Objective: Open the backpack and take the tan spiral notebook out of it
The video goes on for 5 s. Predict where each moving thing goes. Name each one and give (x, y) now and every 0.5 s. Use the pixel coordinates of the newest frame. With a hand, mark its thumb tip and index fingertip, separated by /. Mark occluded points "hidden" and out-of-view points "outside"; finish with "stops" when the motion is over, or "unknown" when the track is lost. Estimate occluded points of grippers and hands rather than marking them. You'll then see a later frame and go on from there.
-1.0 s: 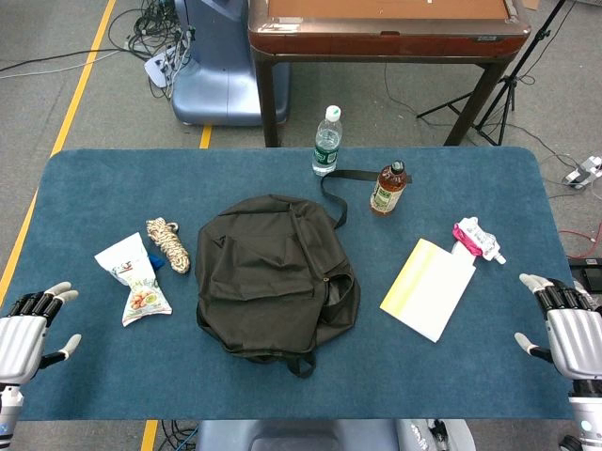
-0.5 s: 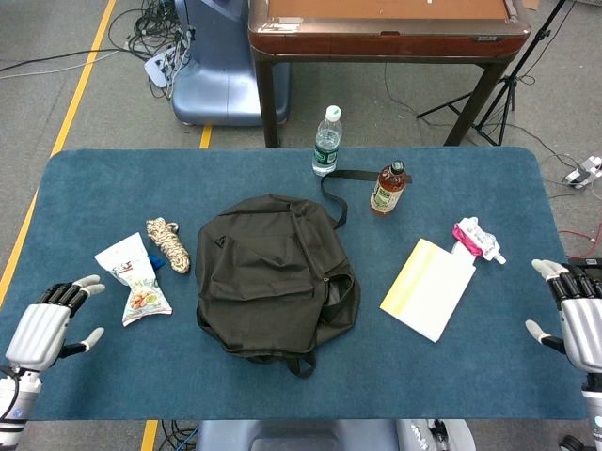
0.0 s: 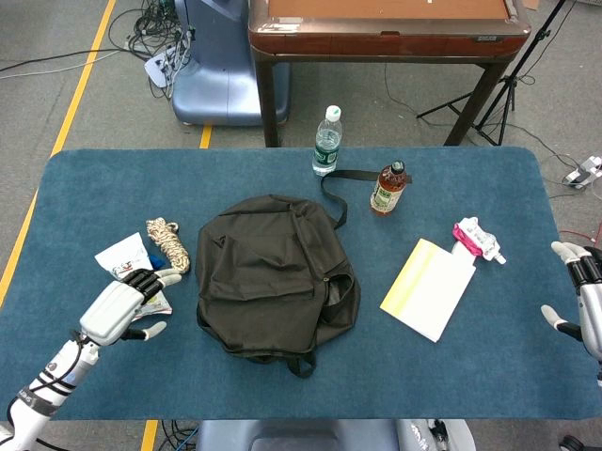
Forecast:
left robot hand: (166, 324)/(181, 277) (185, 345)/(210, 297) (216, 354)/(246, 308) (235, 349)/(264, 309) (245, 329)/(269, 297) (251, 277)/(254, 262) (245, 236)/(246, 216) (237, 225)/(240, 206) (233, 223)/(236, 204) (228, 222)/(232, 202) (225, 220)/(229, 201)
right robot hand: (543, 307)/(552, 244) (538, 311)/(546, 248) (543, 314)/(554, 252) (548, 317)/(560, 255) (549, 318)/(562, 256) (505, 327)/(500, 271) (437, 351)/(410, 303) (371, 346)/(338, 312) (328, 330)/(300, 305) (311, 323)/(287, 302) (299, 317)/(276, 302)

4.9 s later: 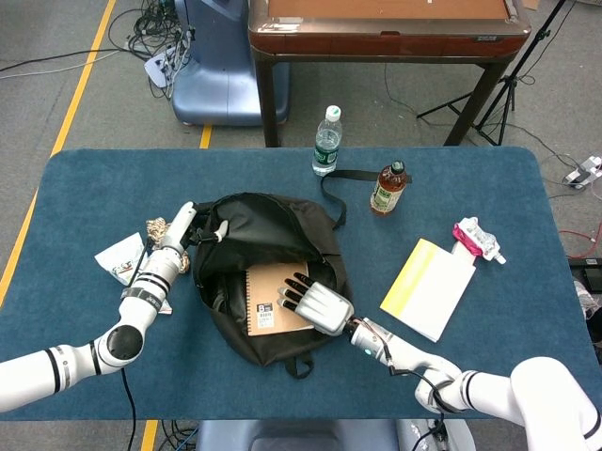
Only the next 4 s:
tan spiral notebook: (278, 294) (271, 291) (262, 287) (264, 291) (293, 321) (354, 295) (380, 285) (369, 265) (342, 252)
left robot hand: (226, 221)/(229, 201) (222, 220)/(226, 201) (216, 219)/(221, 200) (213, 220)/(217, 201) (212, 225)/(216, 205) (213, 233)/(223, 206) (198, 234)/(205, 199) (189, 238)/(191, 199) (161, 238)/(161, 197)
right robot hand: (302, 319)/(278, 302) (288, 313)/(268, 302) (277, 307)/(261, 304) (279, 305)/(261, 303) (291, 304)/(273, 305) (364, 292)/(344, 280) (389, 280)/(375, 266) (376, 261)/(356, 226) (390, 257)/(371, 201)

